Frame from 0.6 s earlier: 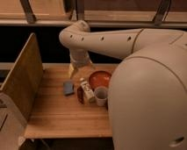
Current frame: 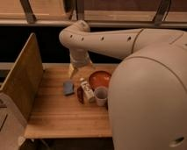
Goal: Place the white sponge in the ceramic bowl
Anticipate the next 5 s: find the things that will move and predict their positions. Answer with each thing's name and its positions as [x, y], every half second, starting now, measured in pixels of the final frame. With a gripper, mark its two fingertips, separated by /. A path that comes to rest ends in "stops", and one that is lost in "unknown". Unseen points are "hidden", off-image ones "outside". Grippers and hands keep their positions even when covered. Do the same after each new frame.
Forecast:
robot's right gripper: [73, 79]/[93, 70] [73, 79]/[93, 70] [73, 79]/[93, 70] [73, 79]/[92, 70] [59, 80]/[77, 72] [58, 81]/[76, 73] [66, 85]/[84, 81] [65, 88]/[81, 85] [65, 89]/[81, 85] [63, 88]/[78, 82] [57, 90]/[71, 82]

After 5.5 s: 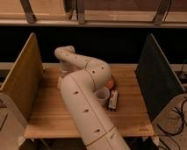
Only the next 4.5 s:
blue-gray sponge: hidden hidden hidden hidden [75, 75] [84, 74] [93, 74] [98, 73] stops
robot's right gripper: [61, 91]/[74, 84] [63, 93]/[74, 89] [67, 90]/[71, 88] [69, 82]/[70, 81] [77, 72]/[78, 72] [90, 71]/[91, 71] [99, 74]/[100, 74] [96, 75]/[102, 75] [91, 74]/[107, 75] [91, 74]/[108, 75]

